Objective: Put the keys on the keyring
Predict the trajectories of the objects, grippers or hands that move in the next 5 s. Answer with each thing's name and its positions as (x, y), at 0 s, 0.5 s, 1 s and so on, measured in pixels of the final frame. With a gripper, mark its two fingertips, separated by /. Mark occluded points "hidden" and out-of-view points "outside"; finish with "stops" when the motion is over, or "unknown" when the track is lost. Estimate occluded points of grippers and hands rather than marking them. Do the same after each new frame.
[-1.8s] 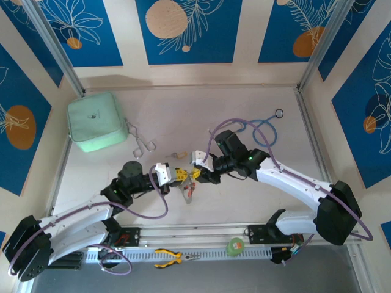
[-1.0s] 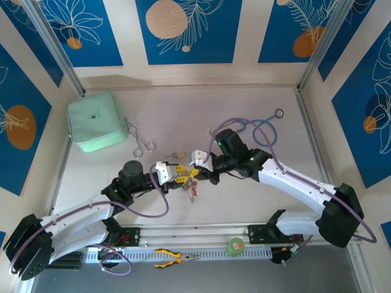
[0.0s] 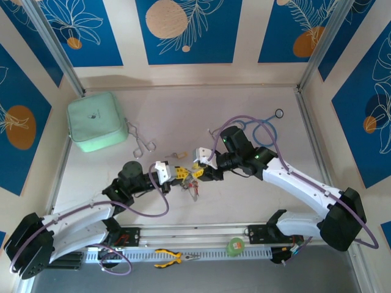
robot's right gripper: (194, 175)/(194, 168) (191, 172)/(191, 171) (191, 175)/(191, 175) (190, 176)/(190, 176) (194, 175)/(194, 169) (191, 176)/(191, 171) (191, 175)/(191, 175) (191, 174)/(191, 174) (188, 176)/(188, 176) (194, 176)/(193, 170) (191, 175)/(191, 173)

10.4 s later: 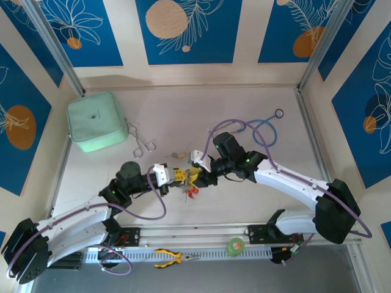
metal keyring plate with tagged keys: (188, 187) (189, 189) (191, 188) (189, 189) (192, 187) (194, 185) (194, 183) (192, 181) (200, 186) (209, 190) (212, 193)
robot's left gripper: (187, 174)/(187, 175) (186, 175)/(187, 175) (187, 175)/(187, 175) (187, 175)/(187, 175) (187, 177)/(187, 177) (188, 172)/(188, 174) (181, 164)/(186, 179) (168, 153)/(179, 166) (162, 153)/(176, 165) (160, 150)/(175, 160) (162, 153)/(178, 160)
robot's right gripper: (190, 181)/(190, 174) (190, 177)/(190, 177) (193, 176)/(193, 176) (191, 177)/(191, 177) (192, 176)/(192, 176) (197, 173)/(197, 173) (200, 169)/(200, 169) (207, 163)/(207, 163) (229, 176)/(229, 176) (243, 192)/(244, 187) (209, 170)/(213, 166)

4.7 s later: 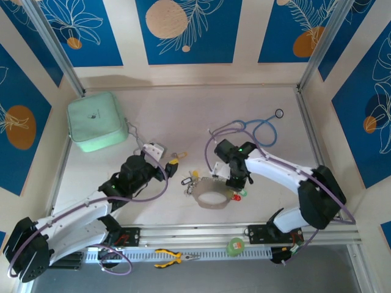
metal keyring plate with tagged keys: (212, 192) (213, 193) (213, 193) (206, 194) (201, 195) (201, 195) (201, 195) (200, 197) (198, 198) (197, 197) (197, 193)
robot's left gripper: (159, 149)/(175, 159) (163, 157)/(179, 162) (152, 161)/(169, 160) (148, 162)/(165, 160) (145, 159)/(162, 157) (155, 156)/(171, 158) (183, 163)/(195, 169) (174, 177)/(190, 182) (175, 183)/(185, 184) (178, 186)/(181, 186) (180, 177)/(181, 177)
robot's right gripper: (236, 187)/(238, 181) (202, 171)/(206, 168) (192, 185)/(196, 182) (187, 188)/(187, 188) (182, 178)/(186, 176) (210, 174)/(215, 173) (221, 179)/(227, 179) (220, 189)/(223, 189) (217, 196)/(220, 196) (225, 174)/(229, 174) (224, 161)/(228, 161)

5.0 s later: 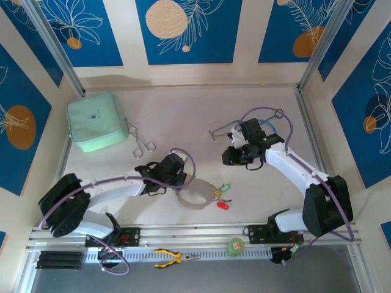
metal keyring plate with tagged keys: (197, 193) (193, 192) (193, 192) (193, 190) (192, 189) (190, 186) (190, 188) (190, 189) (190, 188) (189, 184) (186, 181)
robot's left gripper: (181, 176)/(181, 177) (184, 173)/(184, 173) (189, 174)/(189, 174) (191, 175)/(191, 176) (192, 176)/(192, 177) (192, 176)/(192, 176) (193, 178)/(193, 178) (193, 177)/(193, 178) (193, 177)/(193, 177) (190, 170)/(190, 170) (185, 163)/(185, 163)
robot's right gripper: (224, 161)/(228, 161) (218, 152)/(221, 149) (206, 171)/(206, 166) (203, 185)/(203, 180) (200, 183)/(199, 179) (197, 186)/(197, 178) (198, 175)/(200, 169) (201, 185)/(201, 181) (200, 190)/(200, 186) (199, 189)/(199, 184) (200, 185)/(202, 178)

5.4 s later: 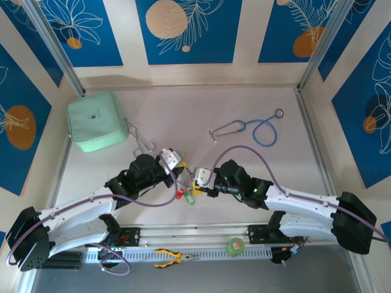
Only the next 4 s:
metal keyring plate with tagged keys: (185, 179) (185, 179) (185, 181) (186, 185) (186, 189) (186, 193) stops
robot's left gripper: (184, 162)/(184, 162) (184, 162)/(184, 162) (184, 162)/(184, 162) (183, 163)/(184, 163) (183, 163)/(186, 166) (185, 177)/(186, 180) (191, 180)/(192, 184) stops
robot's right gripper: (195, 181)/(196, 174) (190, 180)/(191, 173) (190, 175)/(191, 174) (194, 173)/(194, 173) (197, 177)/(197, 176) (199, 179)/(199, 178) (198, 180)/(198, 180) stops

